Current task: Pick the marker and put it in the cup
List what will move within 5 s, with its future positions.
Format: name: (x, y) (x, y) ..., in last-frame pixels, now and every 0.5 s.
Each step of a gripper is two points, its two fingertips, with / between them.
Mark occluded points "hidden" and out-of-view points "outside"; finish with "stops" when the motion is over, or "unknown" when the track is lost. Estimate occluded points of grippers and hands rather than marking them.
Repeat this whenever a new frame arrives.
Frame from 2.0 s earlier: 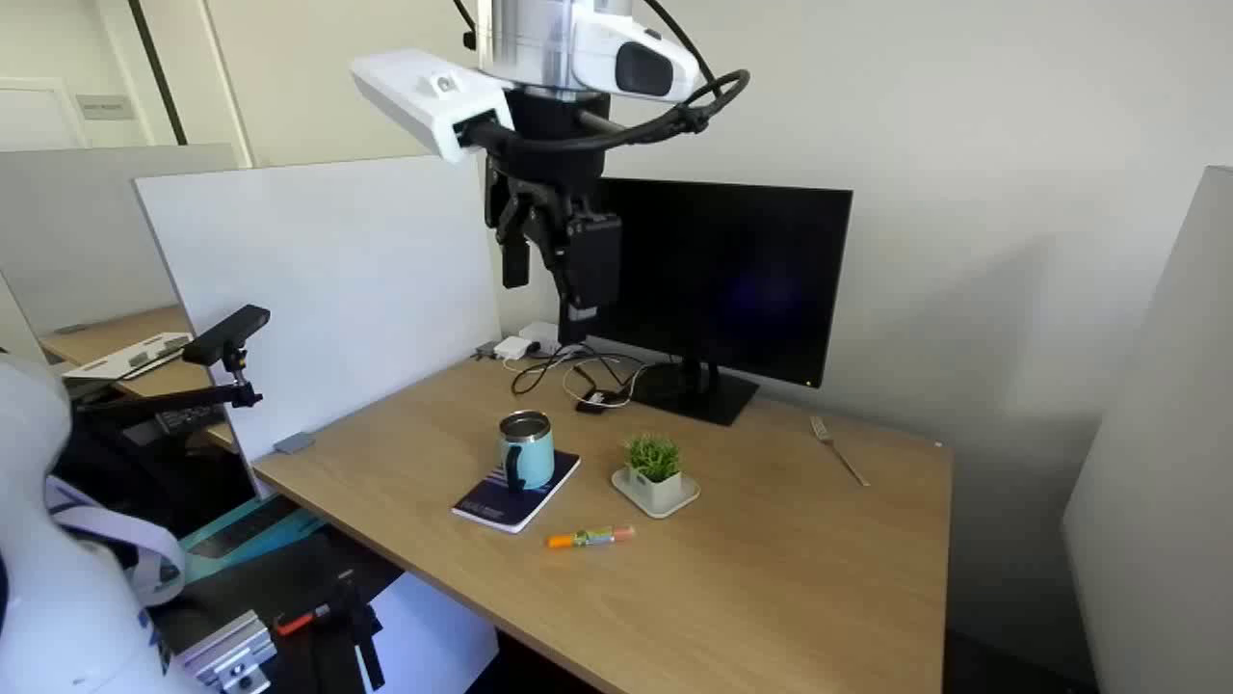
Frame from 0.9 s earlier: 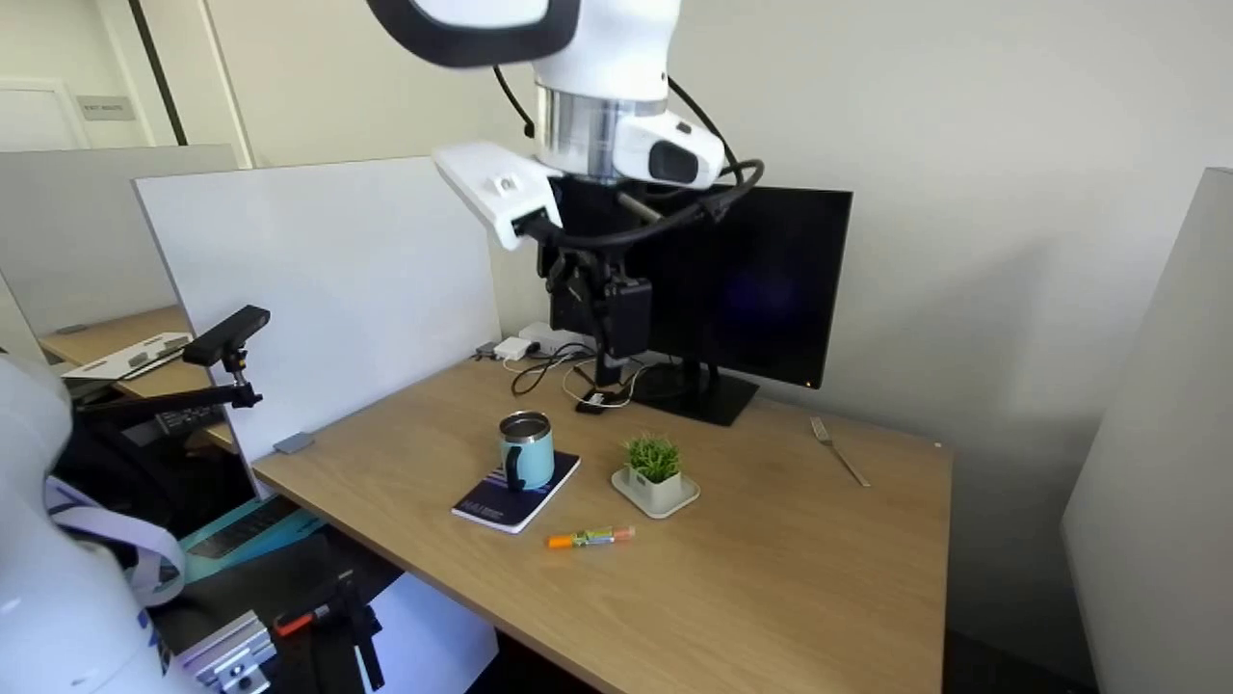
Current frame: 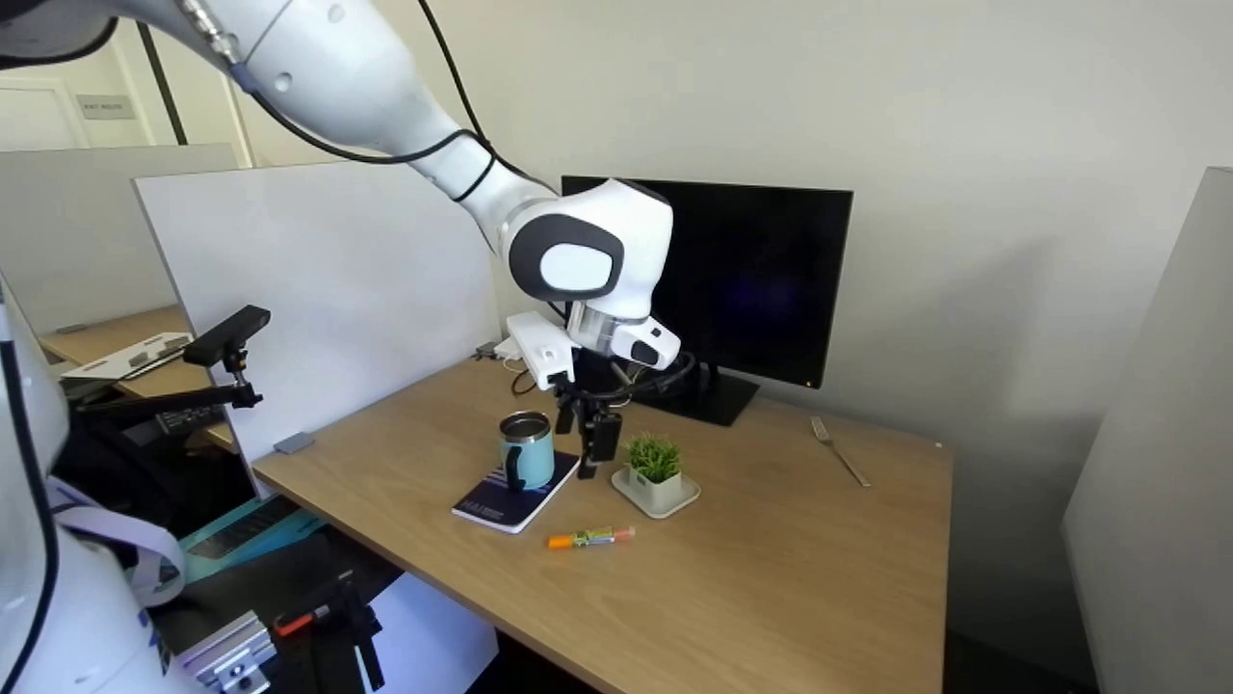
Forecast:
orange marker: (589, 538) (589, 538) (589, 538) (590, 537) (591, 537) (591, 536) (591, 533) (583, 499) (573, 462) (543, 413) (509, 376)
gripper: (588, 476)/(564, 436) (585, 514)/(565, 475) (596, 535)/(579, 496) (595, 542)/(589, 501) (588, 545)/(584, 506) (593, 546)/(591, 516) (597, 541)/(596, 530) (600, 535)/(599, 524) (600, 482)/(598, 473) (551, 421)/(549, 413) (515, 379)/(513, 371)

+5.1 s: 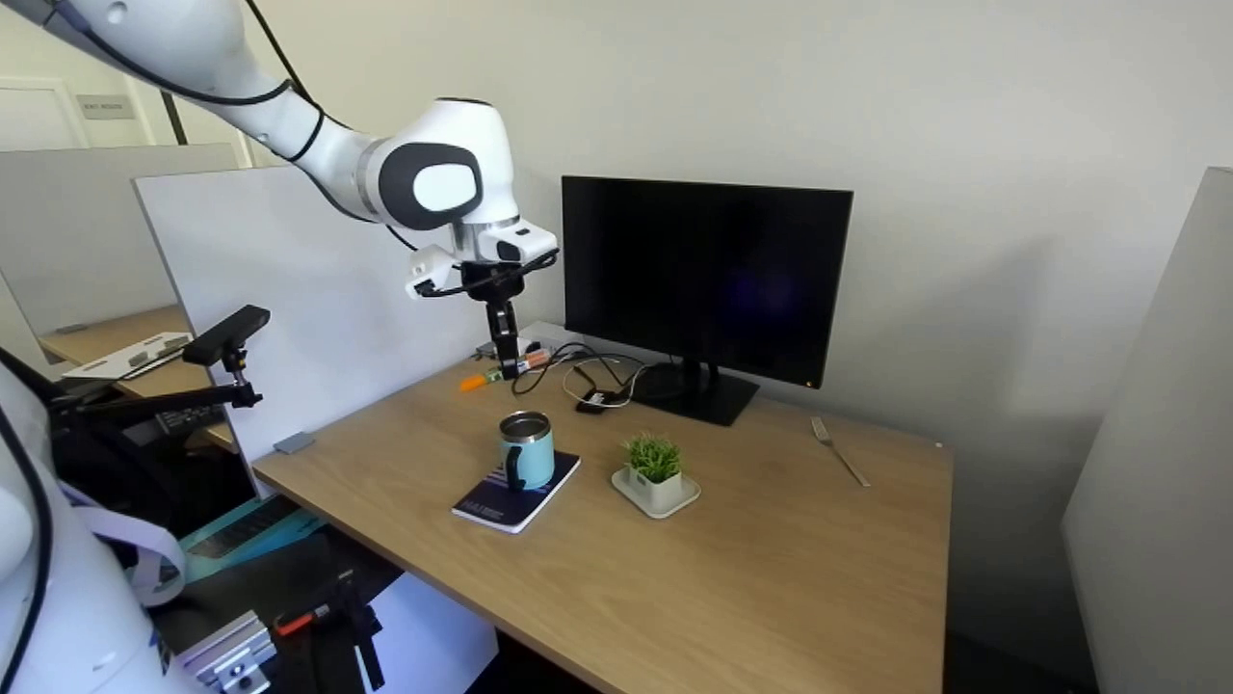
orange marker: (505, 372) (503, 367) (508, 363) (517, 371) (528, 380) (536, 388) (539, 393) (543, 398) (549, 404) (546, 410) (541, 421)
gripper: (513, 377)/(511, 370) (514, 369)/(514, 364) (515, 361)/(517, 358) (525, 372)/(526, 369) (541, 380)/(542, 378) (540, 391)/(540, 389) (542, 391)/(542, 389) (546, 400)/(546, 398) (553, 404)/(553, 401) (551, 416)/(550, 413) (551, 416)/(550, 413)

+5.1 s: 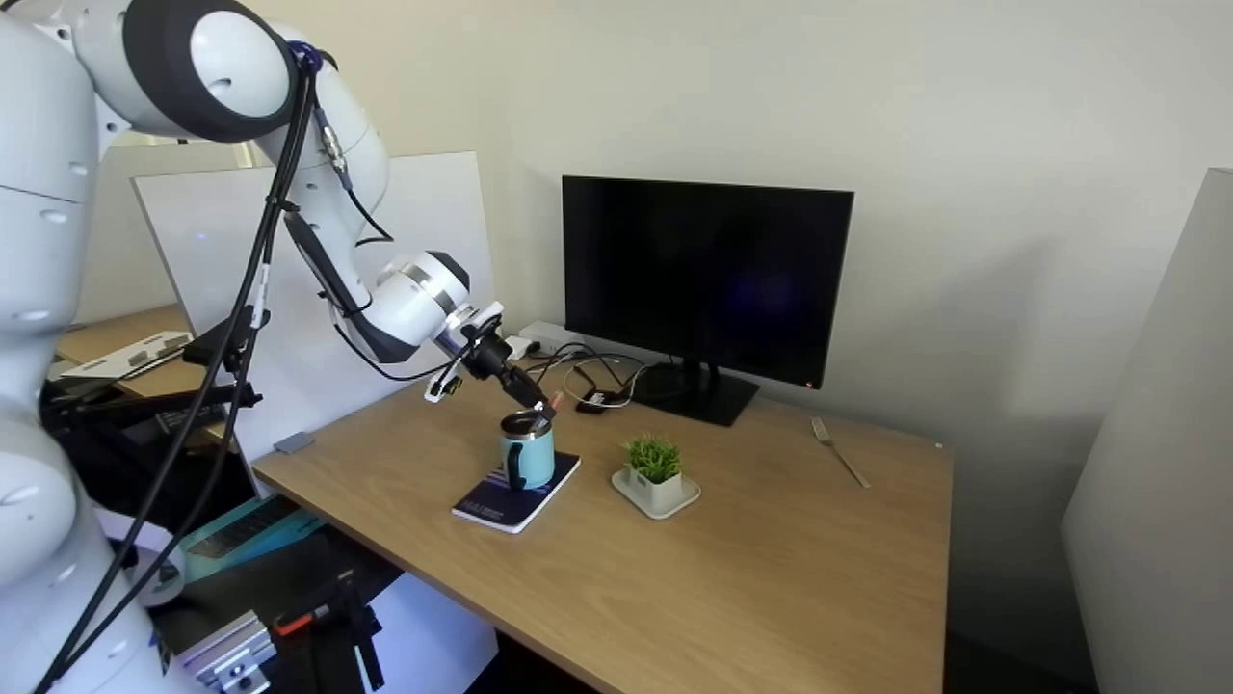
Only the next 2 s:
gripper: (550, 416)/(550, 412) (546, 415)/(544, 406) (540, 402)/(535, 391) (498, 417)/(486, 406) (472, 417)/(453, 403)

